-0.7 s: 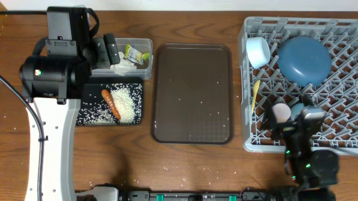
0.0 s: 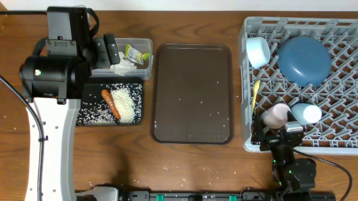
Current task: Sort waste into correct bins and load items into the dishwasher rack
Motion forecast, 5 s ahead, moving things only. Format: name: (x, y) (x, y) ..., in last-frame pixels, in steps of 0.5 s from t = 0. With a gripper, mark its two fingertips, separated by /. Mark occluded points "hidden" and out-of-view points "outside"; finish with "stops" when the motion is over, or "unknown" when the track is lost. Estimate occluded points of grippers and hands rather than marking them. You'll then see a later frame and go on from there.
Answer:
robot's left gripper: (68, 51)/(106, 47) (68, 51)/(106, 47) (66, 53)/(105, 49) (75, 66)/(115, 68) (87, 106)/(121, 107) (94, 112)/(126, 112) (97, 114)/(127, 114) stops

